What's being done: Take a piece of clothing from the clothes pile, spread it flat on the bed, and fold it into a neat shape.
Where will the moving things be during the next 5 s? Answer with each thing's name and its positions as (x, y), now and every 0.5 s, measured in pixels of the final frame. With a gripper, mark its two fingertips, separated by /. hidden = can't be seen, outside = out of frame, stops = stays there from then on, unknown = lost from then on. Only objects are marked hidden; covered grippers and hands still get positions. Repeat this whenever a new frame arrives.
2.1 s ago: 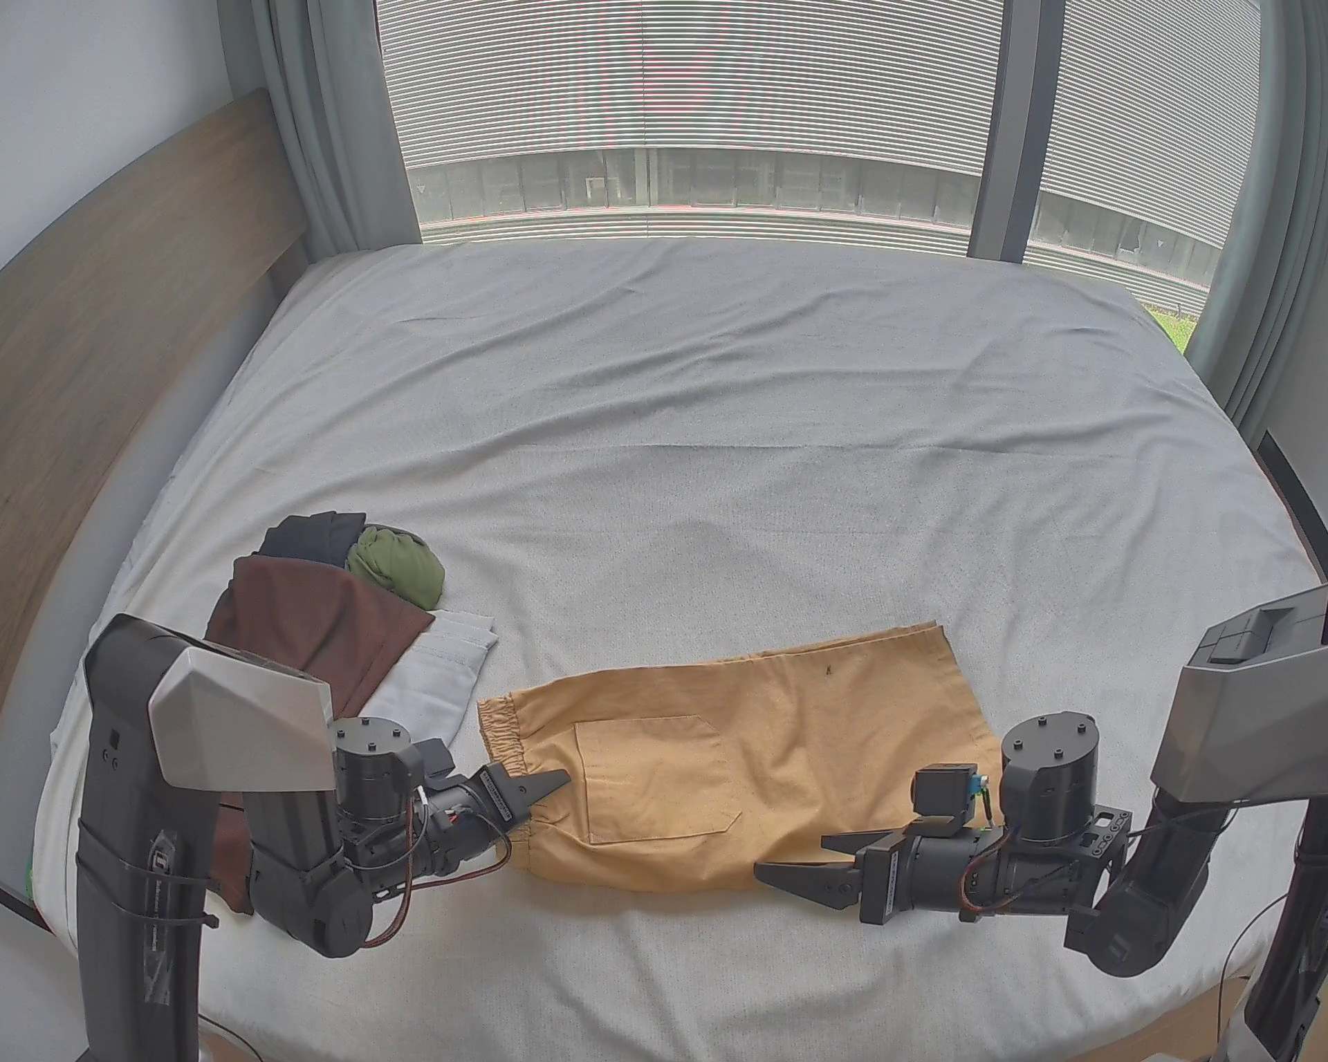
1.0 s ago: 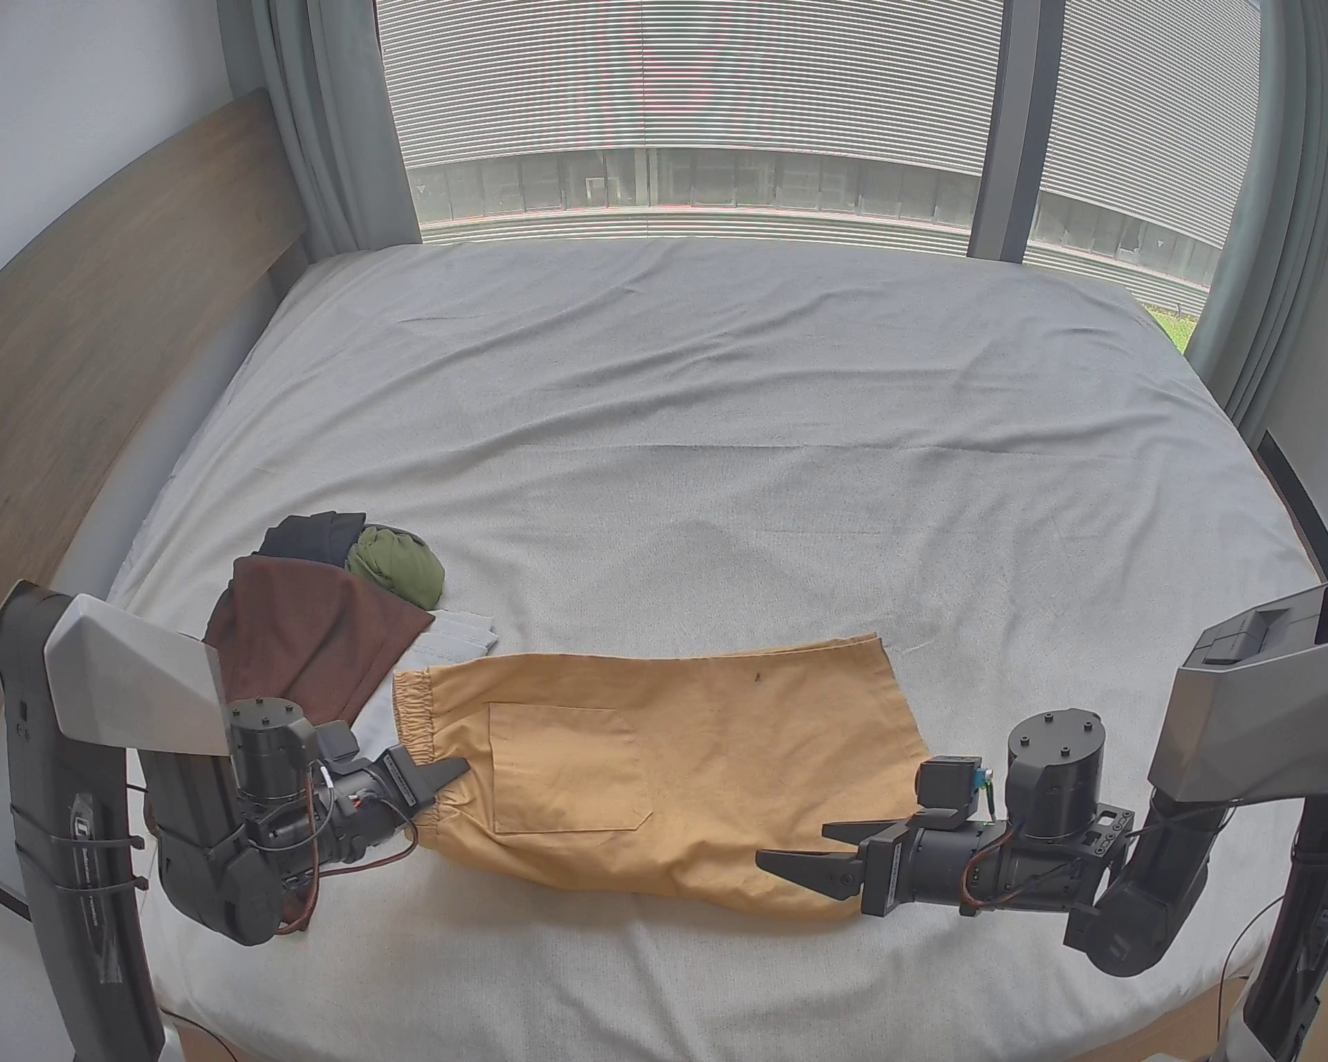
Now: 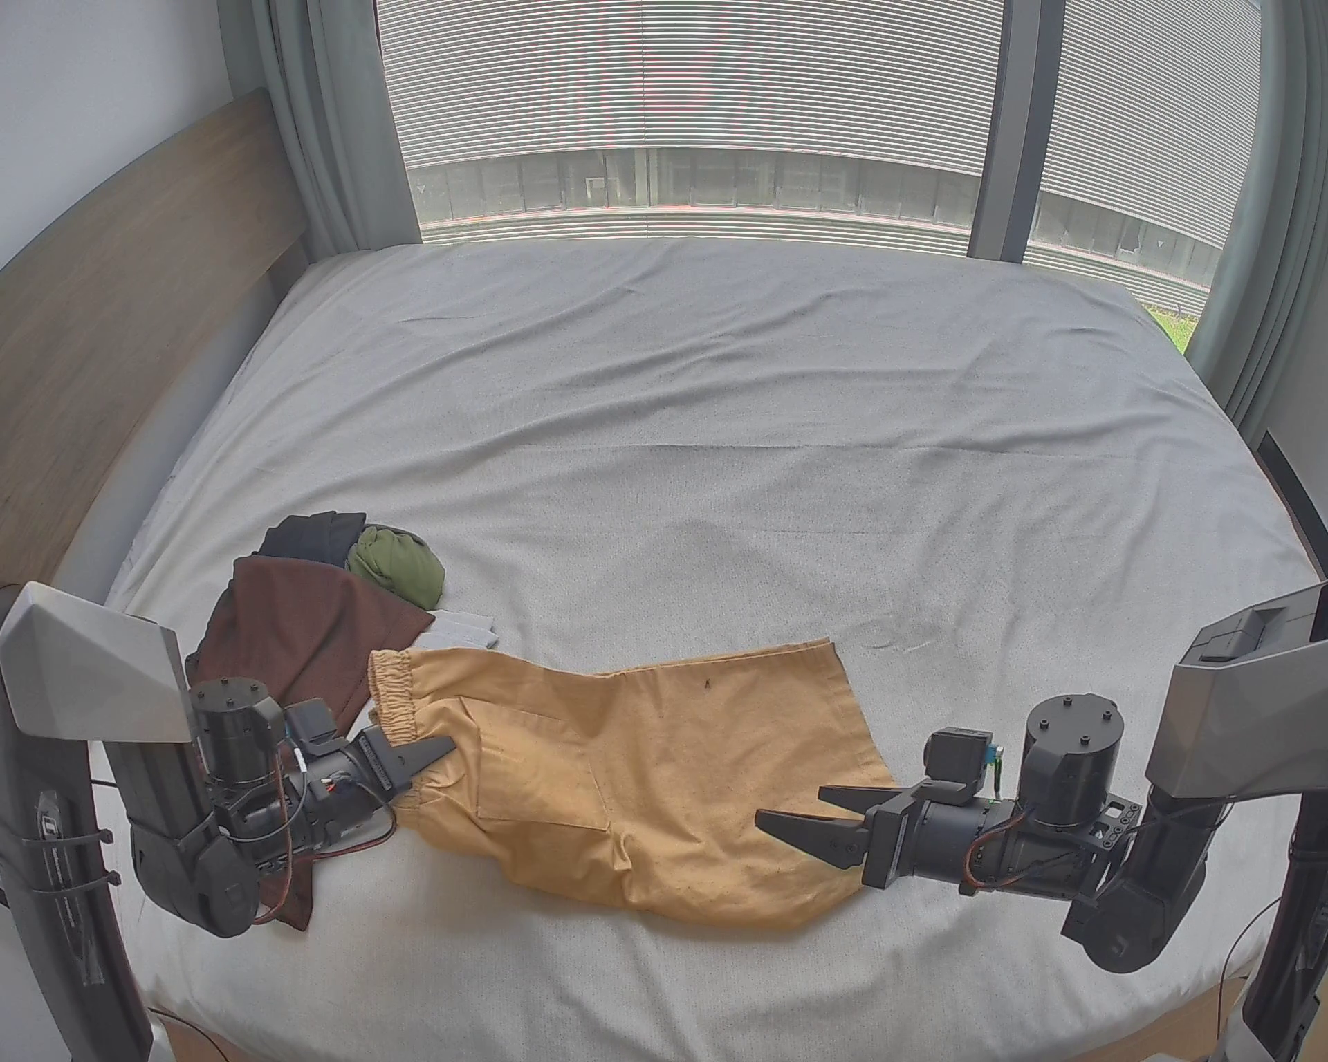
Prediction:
tan shorts: (652, 782) (681, 778) (703, 774) (735, 775) (749, 776) (758, 776) (762, 778) stops
robot's left gripper: (444, 747)/(449, 743) (517, 722)/(523, 718) (571, 704)/(577, 700) (654, 714)/(661, 710) (706, 718)/(713, 715) (742, 720)/(750, 717) (783, 741)/(792, 738) (772, 744)/(800, 732) (729, 768)/(806, 741) (672, 748)/(746, 721) (549, 717)/(602, 684)
robot's right gripper: (761, 812)/(823, 787) (789, 780)/(849, 764) (800, 762)/(859, 749) (836, 691)/(892, 688) (855, 657)/(909, 660) (871, 639)/(923, 645) (874, 636)/(926, 643) (873, 633)/(926, 640) (872, 640)/(924, 646) (865, 663)/(918, 668) (858, 677)/(913, 680)

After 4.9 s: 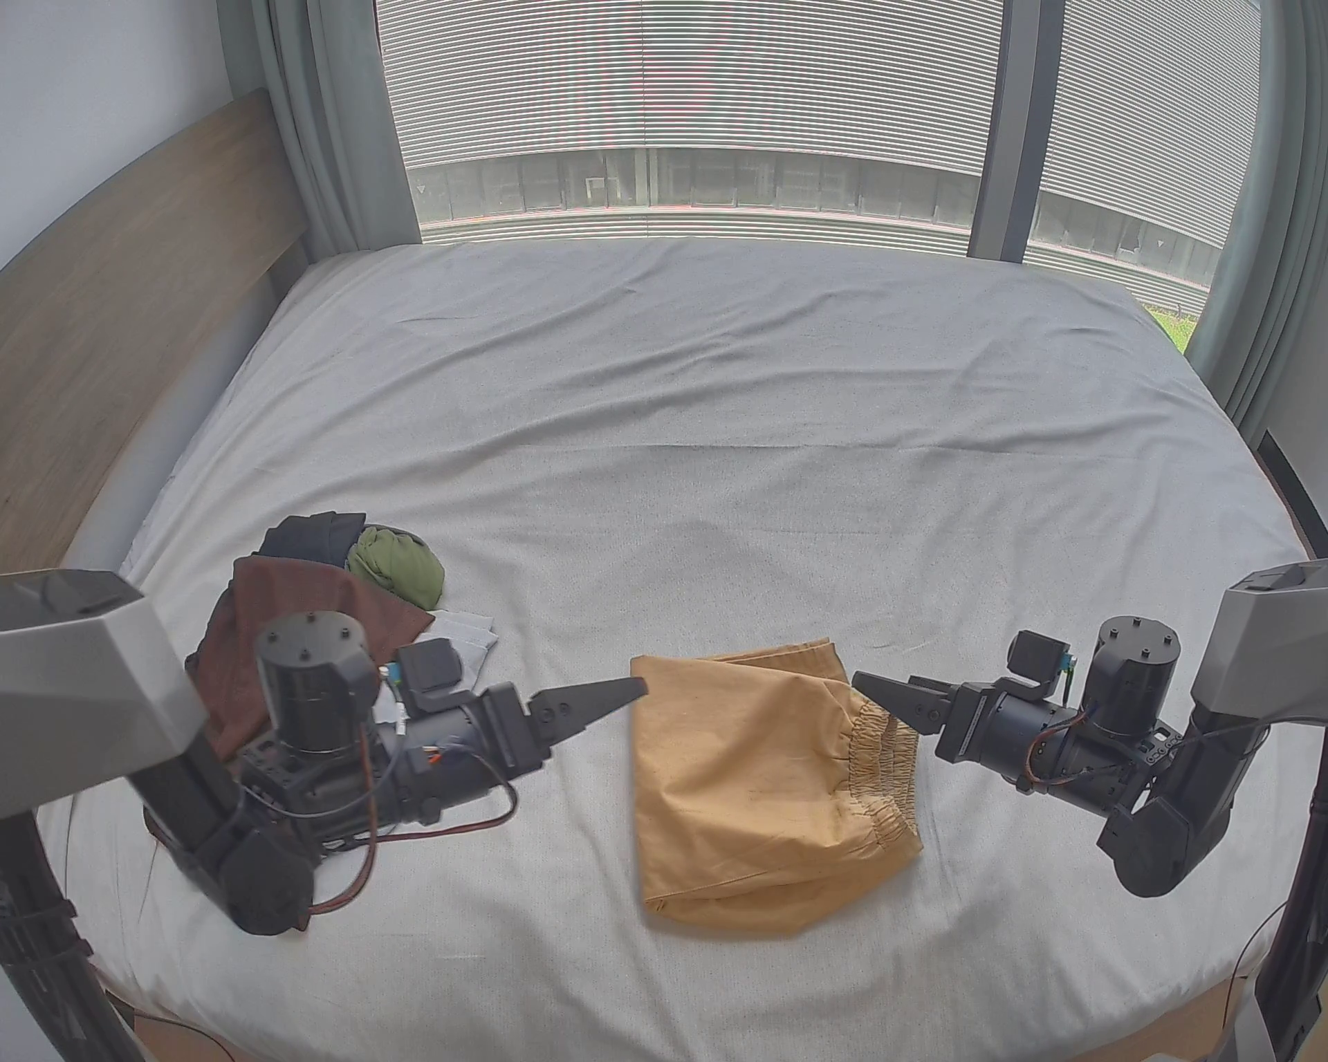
tan shorts: (768, 786) (768, 786) (768, 786) (768, 786) (768, 786) (768, 786) (768, 786) (763, 786) (750, 784) (738, 768) (728, 743)
robot's left gripper: (582, 720)/(643, 687) (449, 735)/(494, 724) (442, 762)/(492, 763) (449, 786)/(499, 786) (451, 788)/(501, 788) (451, 786)/(501, 786) (451, 785)/(502, 786) (450, 782)/(500, 783) (441, 780)/(495, 792) stops
robot's right gripper: (859, 674)/(913, 677) (853, 706)/(910, 704) (855, 764)/(914, 761) (864, 805)/(925, 800) (858, 820)/(918, 815) (831, 818)/(890, 821) (814, 815)/(875, 819) (829, 814)/(852, 815) (804, 812)/(819, 813) (790, 766)/(804, 767) (769, 707)/(781, 707)

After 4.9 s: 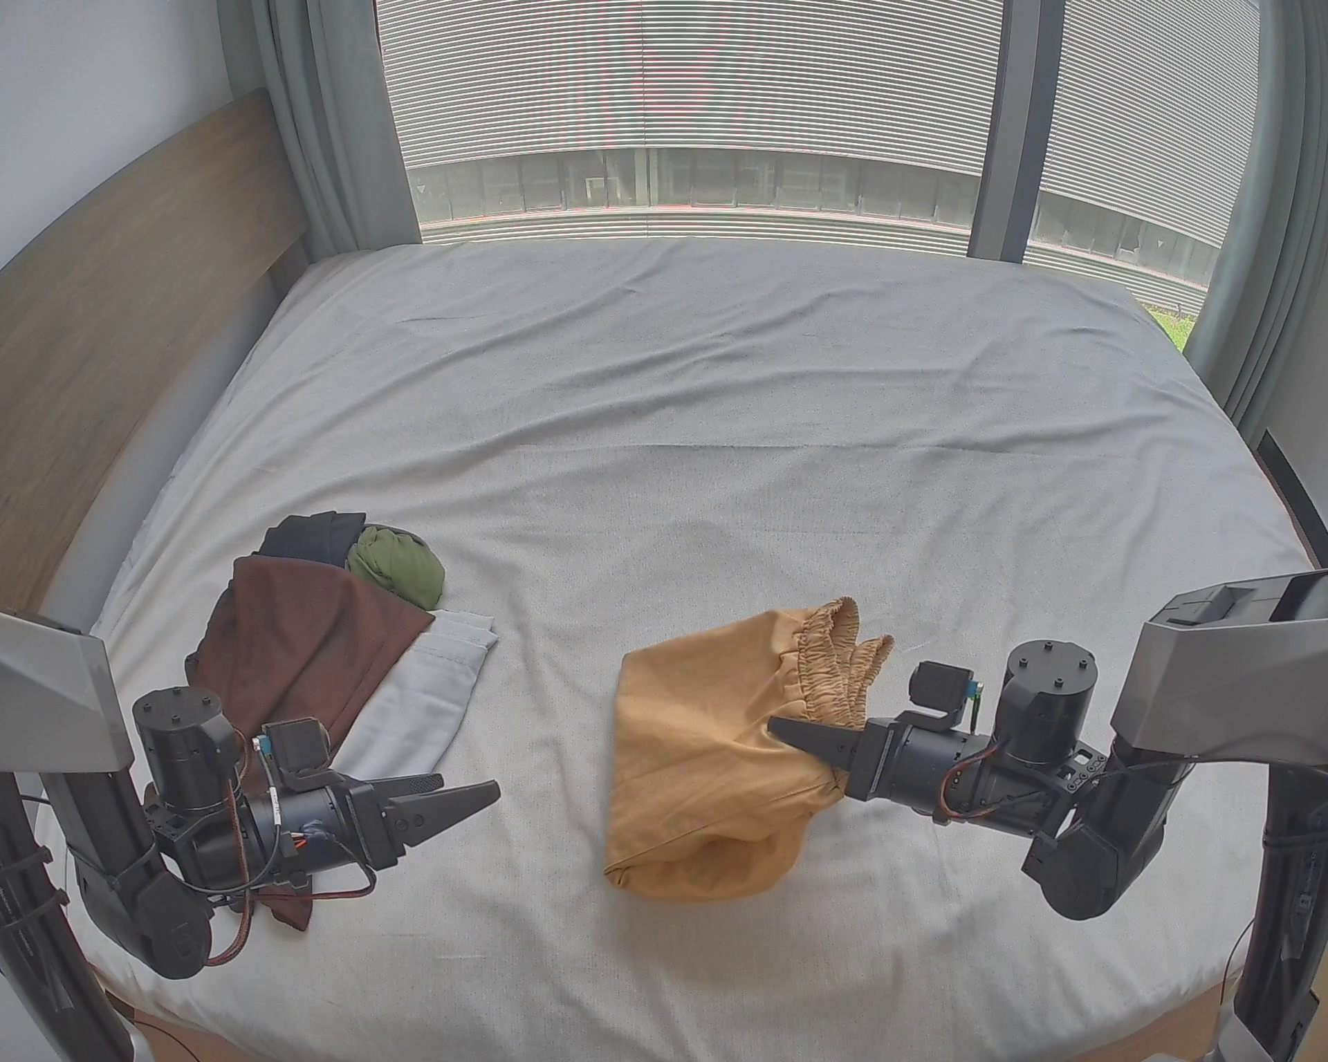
tan shorts: (730, 749) (716, 718) (701, 645) (687, 568) (674, 576) (661, 583) (665, 610) (679, 640) (689, 659) (694, 662) (699, 665)
robot's right gripper: (775, 720)/(788, 720) (751, 663)/(764, 665) (733, 576)/(746, 580) (723, 490)/(736, 497) (722, 481)/(735, 488) (687, 481)/(700, 488) (699, 565)/(713, 568) (736, 629)/(749, 631) (732, 642)/(773, 649) (801, 554)/(854, 568) (738, 586)/(796, 596)

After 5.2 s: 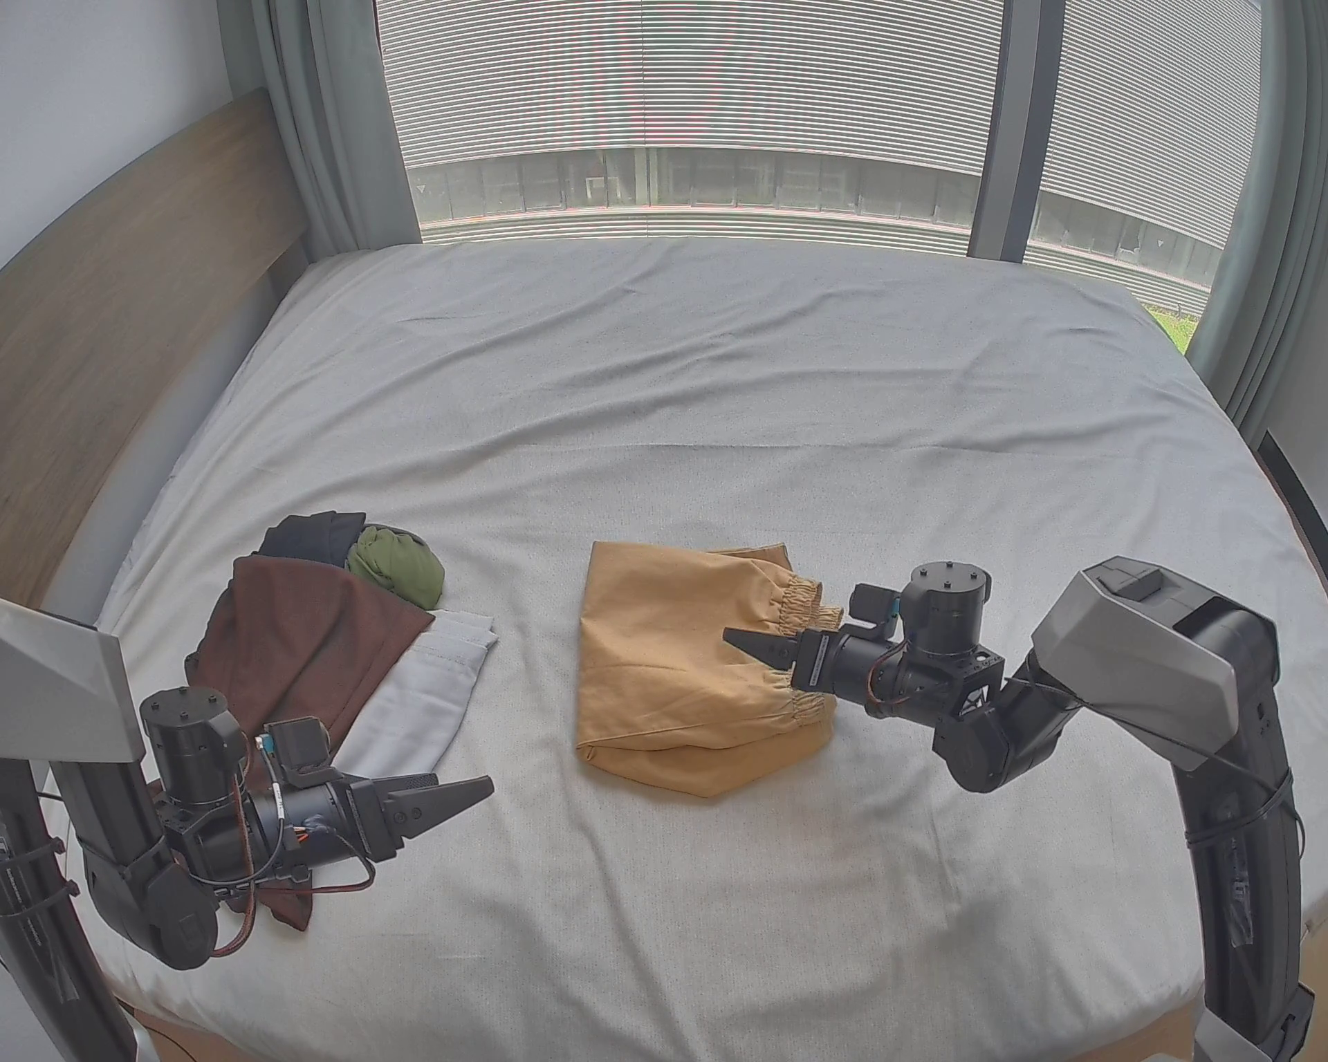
robot's left gripper: (435, 776)/(487, 784) (427, 746)/(478, 755) (342, 615)/(350, 628) (190, 755)/(121, 847) (126, 929)/outside (70, 876)/(120, 989) (56, 877)/(146, 938) (58, 889)/(151, 940) stops
robot's right gripper: (730, 628)/(788, 635) (740, 611)/(799, 617) (895, 506)/(950, 508) (1225, 582)/(1230, 552) (1284, 853)/(1313, 775) (1283, 853)/outside (1283, 855)/outside (1276, 863)/outside (1282, 855)/outside (1258, 880)/(1326, 835) (1254, 884)/(1323, 836)

